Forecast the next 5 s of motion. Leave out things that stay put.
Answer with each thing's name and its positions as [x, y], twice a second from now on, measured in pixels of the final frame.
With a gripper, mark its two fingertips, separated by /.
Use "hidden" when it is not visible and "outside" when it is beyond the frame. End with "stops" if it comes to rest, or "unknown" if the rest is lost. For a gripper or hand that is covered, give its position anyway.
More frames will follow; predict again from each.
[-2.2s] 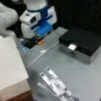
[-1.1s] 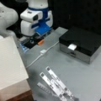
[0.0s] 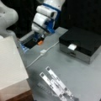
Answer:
white spiral notebook: [5, 63] [5, 63] [5, 63] [5, 63] [5, 63] [5, 63] [5, 63] [5, 63] [5, 63] [6, 63] [7, 62]
gripper: [35, 41]/[41, 41] [39, 36]/[41, 38] [38, 35]/[39, 39] [37, 36]/[36, 40] [30, 39]/[30, 43] [19, 41]/[21, 44] [9, 41]/[12, 44] [7, 42]/[10, 46] [7, 44]/[10, 47] [9, 45]/[11, 47] [12, 46]/[12, 46]

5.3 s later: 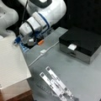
white spiral notebook: [8, 62] [19, 56] [33, 46] [42, 46] [46, 53] [45, 60] [45, 66] [47, 69] [49, 71] [53, 78] [58, 85]
gripper: [14, 45]/[14, 45] [24, 40]/[24, 40] [37, 31]/[37, 31] [45, 31]/[44, 31] [47, 38]/[47, 39] [46, 45]/[46, 46] [46, 51]/[46, 51] [47, 53]/[47, 53] [50, 54]/[49, 55] [53, 57]/[52, 57] [54, 57]/[52, 59]

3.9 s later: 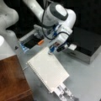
white spiral notebook: [48, 69] [53, 77] [57, 84] [59, 88] stops
gripper: [49, 54]/[49, 54] [52, 56]/[52, 57] [53, 57]/[52, 58] [55, 57]/[50, 60] [53, 52]/[48, 56] [49, 45]/[48, 49] [45, 42]/[48, 43] [40, 39]/[46, 40] [32, 36]/[40, 36] [29, 33]/[38, 31] [32, 36]/[41, 31]

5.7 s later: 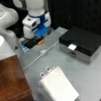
gripper: [35, 40]/[43, 34] [36, 39]/[41, 35] [36, 39]/[38, 38] [36, 42]/[36, 42] [38, 44]/[38, 44] [39, 45]/[39, 45] [42, 48]/[42, 48] [43, 49]/[43, 49] [42, 51]/[42, 51] [42, 52]/[42, 52] [42, 52]/[42, 52]

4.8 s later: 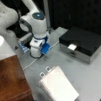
gripper: [42, 52]/[42, 52] [42, 53]/[42, 53] [42, 55]/[42, 55] [42, 55]/[42, 55] [39, 50]/[39, 50] [40, 48]/[40, 48] [40, 45]/[40, 45] [39, 46]/[43, 42] [41, 45]/[49, 38] [48, 43]/[57, 35] [58, 41]/[66, 30]

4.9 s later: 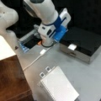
black box lid with white tab: [82, 39] [82, 39] [82, 39] [82, 39] [82, 39] [82, 39] [82, 39] [82, 39] [82, 39] [84, 36] [85, 32]
gripper: [56, 41]/[65, 31] [63, 45]/[69, 33] [69, 50]/[74, 38] [71, 51]/[76, 39] [70, 53]/[75, 41] [71, 52]/[75, 40] [71, 51]/[75, 40] [72, 48]/[73, 43] [72, 46]/[73, 44] [73, 44]/[74, 43] [75, 39]/[75, 38]

